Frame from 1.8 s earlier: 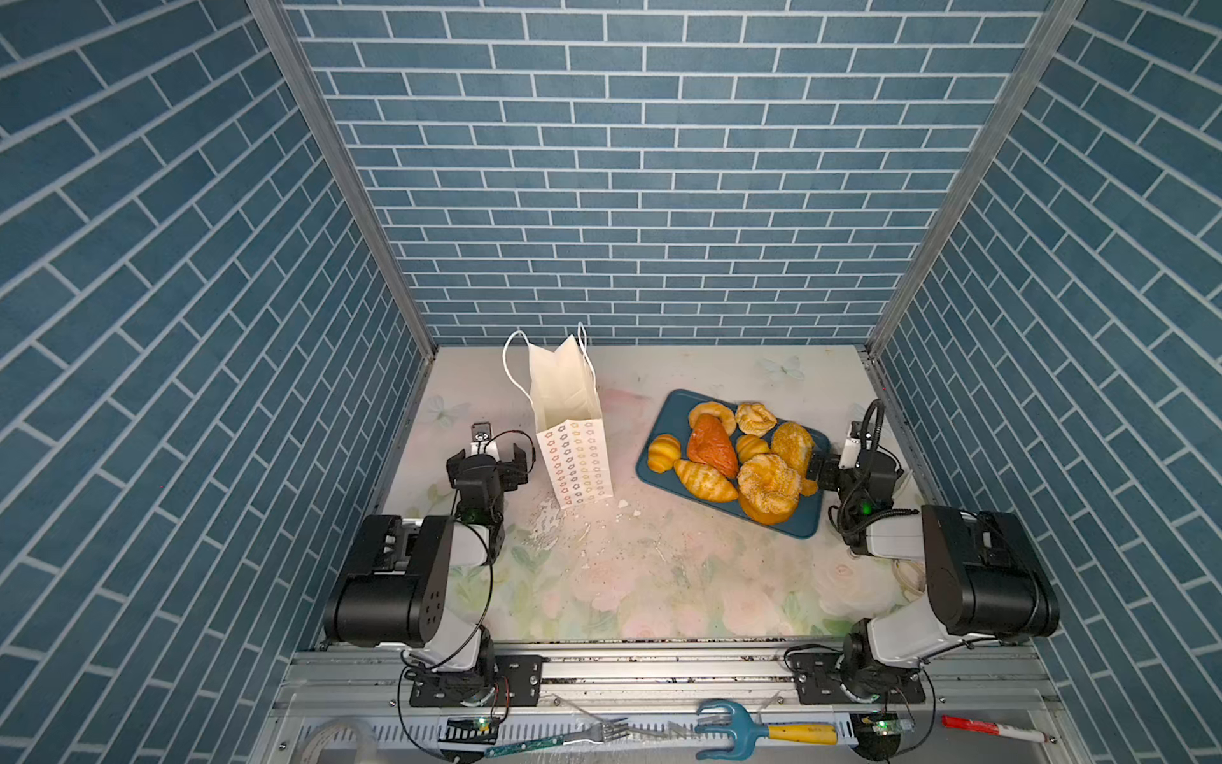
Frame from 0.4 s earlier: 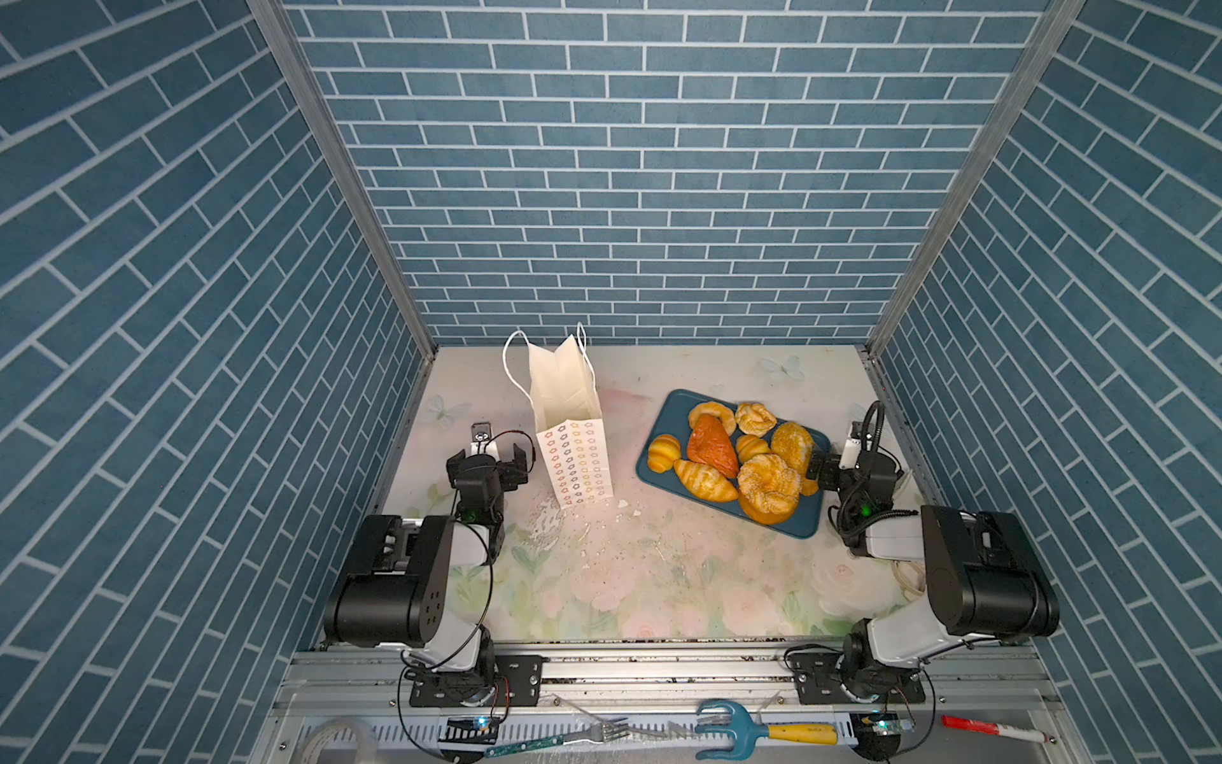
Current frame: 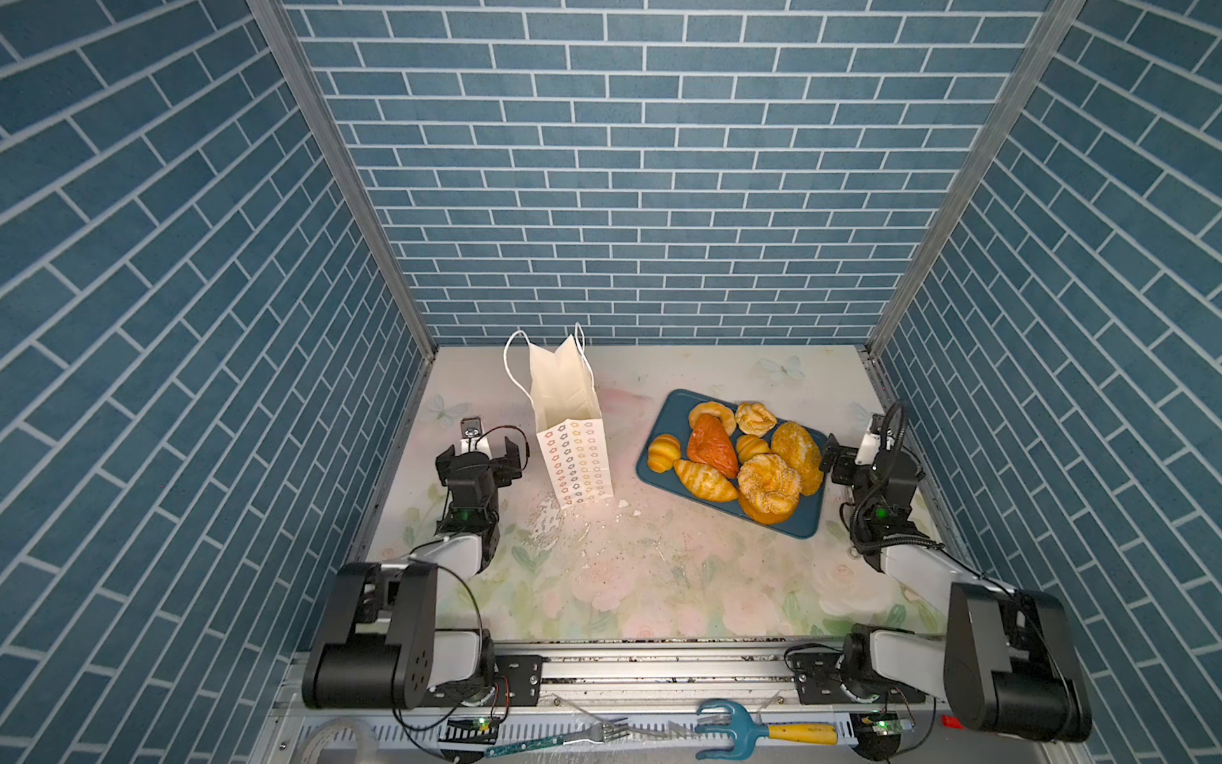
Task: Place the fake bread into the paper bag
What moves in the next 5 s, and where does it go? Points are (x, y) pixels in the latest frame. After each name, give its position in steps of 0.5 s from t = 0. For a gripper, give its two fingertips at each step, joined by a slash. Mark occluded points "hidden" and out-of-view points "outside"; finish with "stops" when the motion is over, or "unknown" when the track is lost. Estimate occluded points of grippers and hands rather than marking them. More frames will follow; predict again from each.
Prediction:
robot's left gripper: (456, 447)/(505, 440) (419, 384)/(481, 374) (470, 354)/(515, 350) (506, 369)/(520, 367) (514, 371)/(518, 370) (519, 376)/(519, 376) (522, 381)/(522, 381) (524, 388)/(524, 388) stops
robot's right gripper: (830, 437)/(880, 445) (846, 374)/(892, 379) (715, 379)/(743, 368) (620, 380)/(638, 362) (584, 358)/(595, 347) (587, 366)/(587, 365) (591, 373)/(591, 372) (585, 387)/(600, 371) (589, 393)/(604, 372) (567, 385)/(575, 375) (586, 386)/(587, 386)

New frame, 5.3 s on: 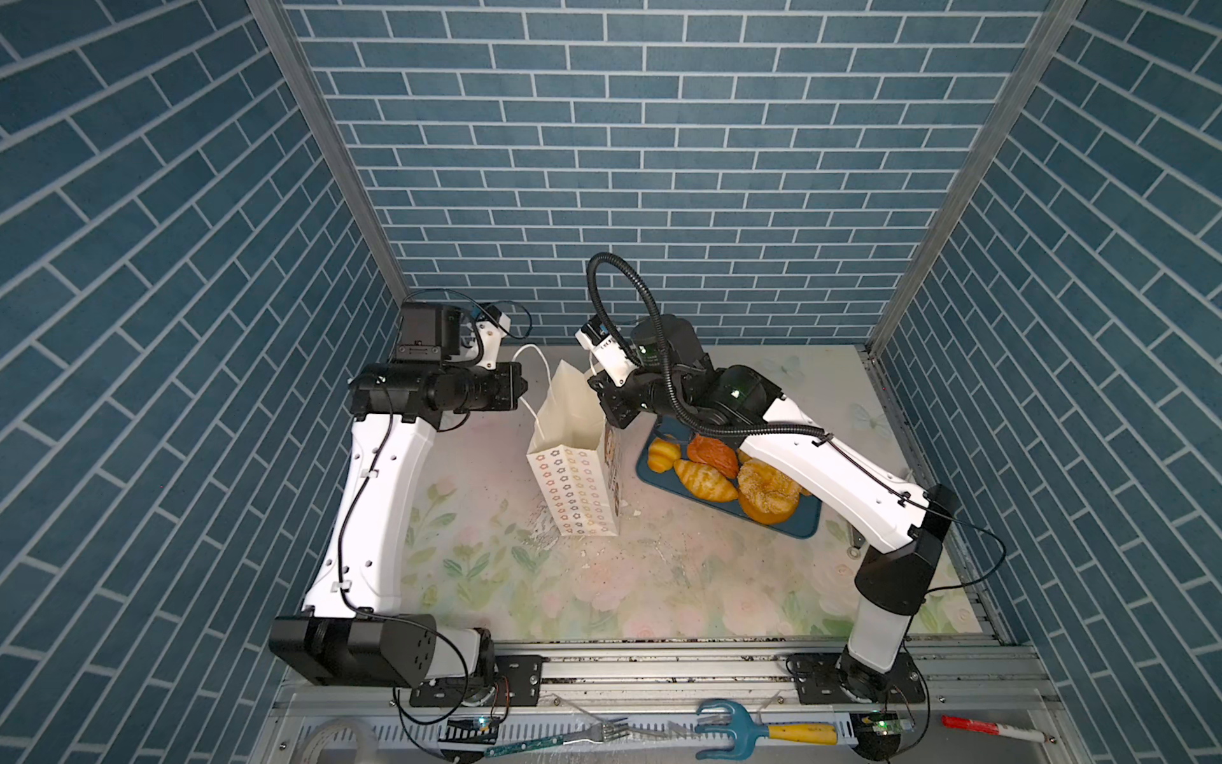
robot's left gripper: (526, 386)/(526, 386) (524, 396)/(525, 396) (515, 392)/(529, 391) (509, 387)/(529, 385) (499, 384)/(526, 382) (495, 380)/(525, 380) (490, 380)/(523, 379) (487, 380)/(521, 378) stops
robot's right gripper: (589, 383)/(590, 383) (585, 387)/(601, 374) (603, 384)/(639, 354) (701, 362)/(744, 342) (817, 415)/(860, 421) (847, 497)/(889, 516) (846, 507)/(883, 526) (847, 513)/(883, 531) (848, 506)/(879, 520) (853, 490)/(888, 506) (848, 507)/(884, 524)

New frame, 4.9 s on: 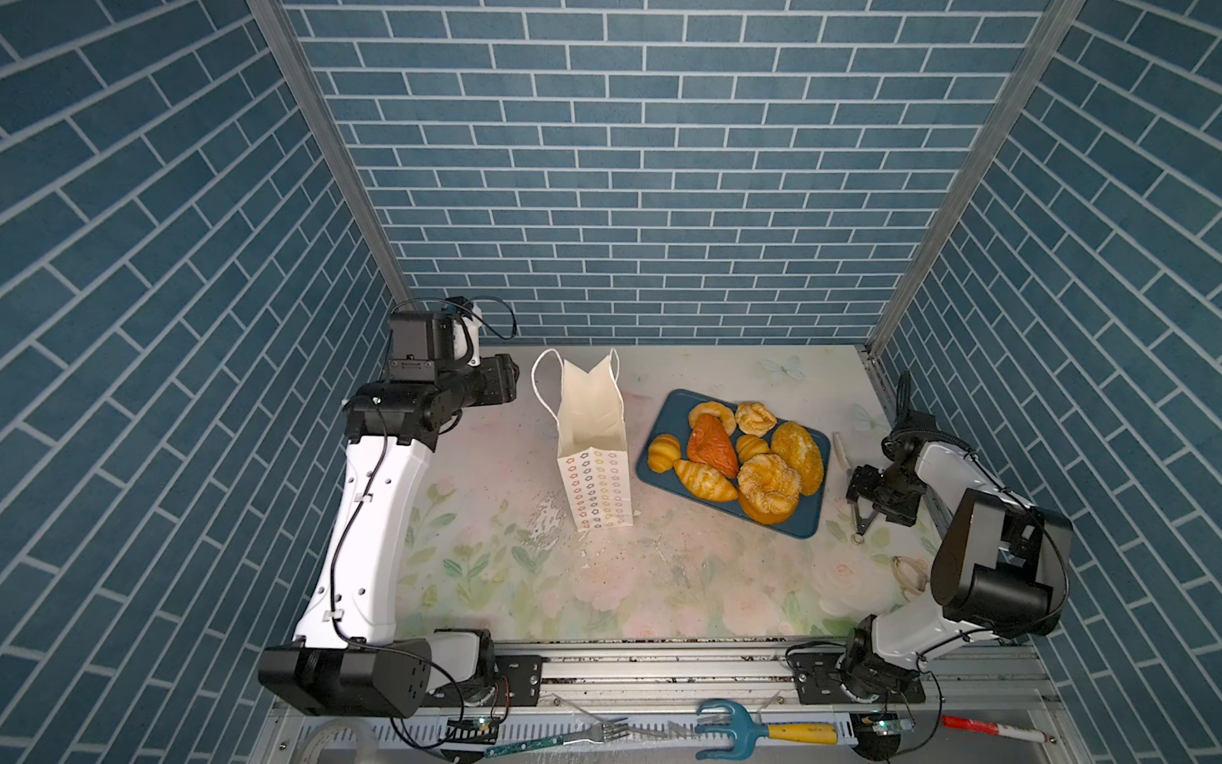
metal tongs with white tips: (865, 487) (865, 477) (865, 467) (863, 462) (863, 462) (863, 462) (865, 459) (869, 451) (862, 426) (829, 408) (759, 439)
robot's right gripper: (850, 502)/(885, 519) (847, 511)/(878, 526) (855, 488)/(879, 498) (849, 481)/(877, 491) (847, 481)/(876, 494) (848, 479)/(876, 492) (849, 482)/(876, 492) (859, 470)/(879, 477) (872, 444)/(897, 451) (838, 421)/(863, 422) (772, 453)/(794, 447)

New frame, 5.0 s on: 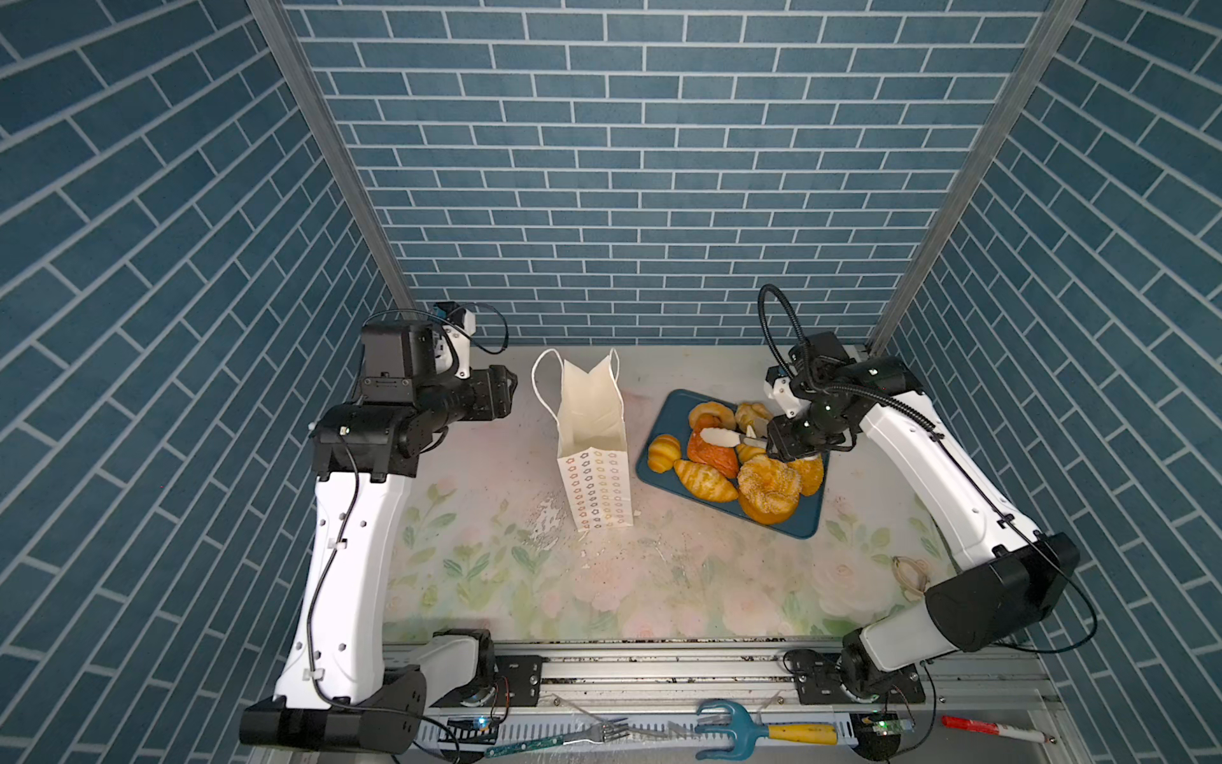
metal tongs with white tips: (754, 441) (741, 447) (737, 441) (737, 437) (752, 413) (729, 346) (647, 306) (603, 369) (615, 405) (622, 413) (621, 382)
reddish-orange bread: (712, 447) (712, 447) (712, 445) (712, 439) (722, 395) (693, 317) (592, 265) (542, 338) (565, 386) (592, 422) hidden
robot's left gripper: (475, 380)/(516, 380) (477, 381)/(518, 381) (483, 382)/(523, 381) (493, 380)/(531, 376) (506, 374)/(542, 370) (524, 371)/(555, 368) (531, 378)/(534, 377) (521, 384)/(521, 384) stops
robot's right gripper: (769, 454)/(791, 448) (751, 460)/(771, 452) (741, 459)/(758, 452) (744, 451)/(757, 446) (756, 424)/(770, 420) (741, 370)/(755, 366) (669, 336)/(681, 328) (626, 392)/(637, 384) (635, 427)/(646, 420) (646, 435)/(666, 422) (635, 408)/(656, 392)

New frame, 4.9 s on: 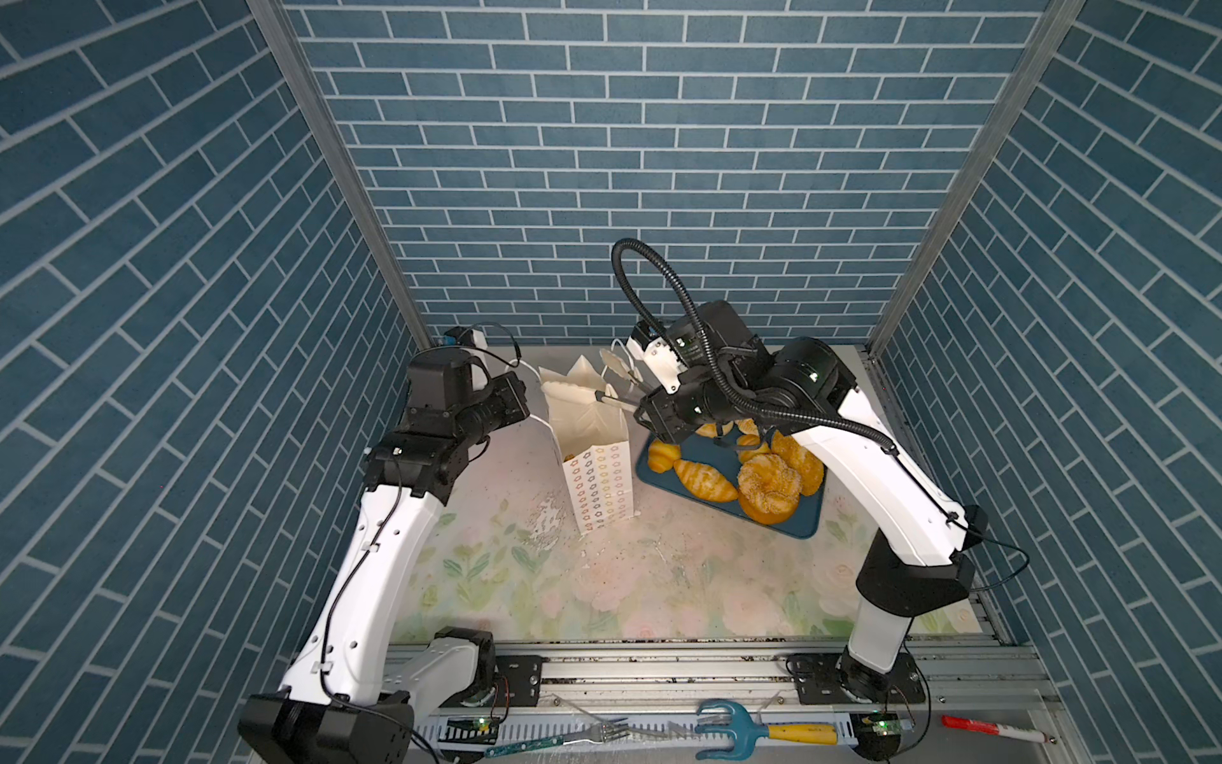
metal tongs with white tips: (617, 392) (638, 341) (750, 350) (731, 428) (724, 463) (725, 467) (733, 454) (740, 402) (701, 341) (644, 346) (605, 363)
golden croissant: (705, 481) (705, 481) (705, 481) (705, 481) (705, 481) (706, 480) (710, 462) (712, 391) (657, 313) (589, 314) (546, 332)
robot's left gripper: (523, 385)/(523, 385) (522, 380)/(522, 380) (521, 380)/(522, 380) (522, 380)/(522, 380) (521, 383)/(521, 383) (521, 384)/(521, 384) (520, 384)/(520, 384) (518, 383)/(519, 383) (519, 387)/(520, 386) (490, 387)/(523, 378) (469, 378)/(507, 367)
robot's right gripper: (637, 418)/(658, 402) (652, 371)/(674, 356) (758, 377)/(784, 368) (743, 460)/(762, 448) (737, 470)/(752, 458) (741, 481)/(753, 471) (748, 470)/(759, 461) (755, 414)/(769, 407) (725, 366)/(739, 359) (659, 368)/(673, 358) (634, 389)/(646, 377)

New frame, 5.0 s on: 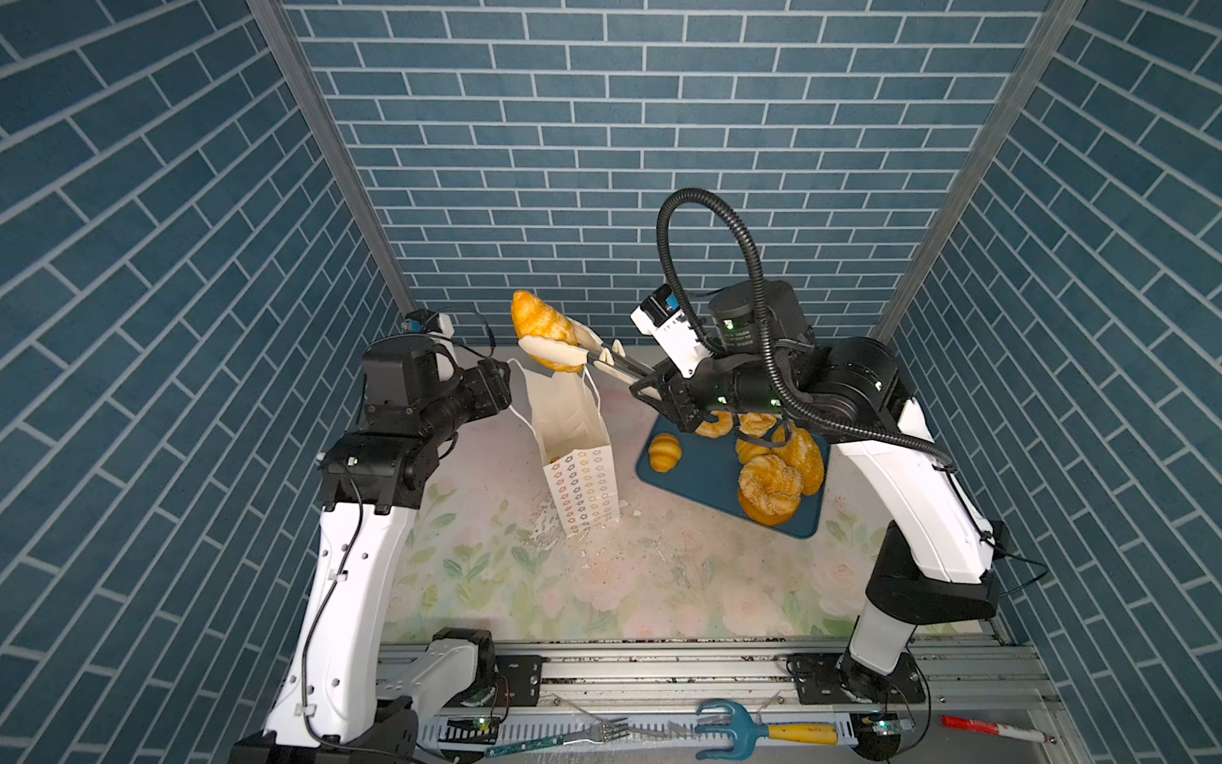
metal tongs with white tips: (605, 363) (601, 392) (609, 403) (608, 381) (650, 345) (690, 375) (687, 429) (685, 442) (694, 441) (701, 407) (652, 361)
golden croissant: (546, 332) (556, 371) (569, 409) (574, 437) (577, 449) stops
small yellow bread roll: (663, 453) (663, 453) (663, 453) (663, 453) (663, 453) (663, 453) (663, 453) (663, 453) (666, 445) (666, 403) (596, 339)
robot's left gripper: (469, 378)/(507, 367) (488, 377)/(523, 369) (512, 378)/(521, 376) stops
robot's right gripper: (634, 389)/(646, 377) (624, 415)/(638, 405) (629, 427)/(647, 413) (625, 413)/(645, 398) (654, 371)/(675, 356) (722, 392)/(746, 385) (693, 446)/(713, 441) (686, 459)/(705, 454) (692, 464)/(706, 460) (716, 415)/(730, 412) (687, 358)/(700, 349)

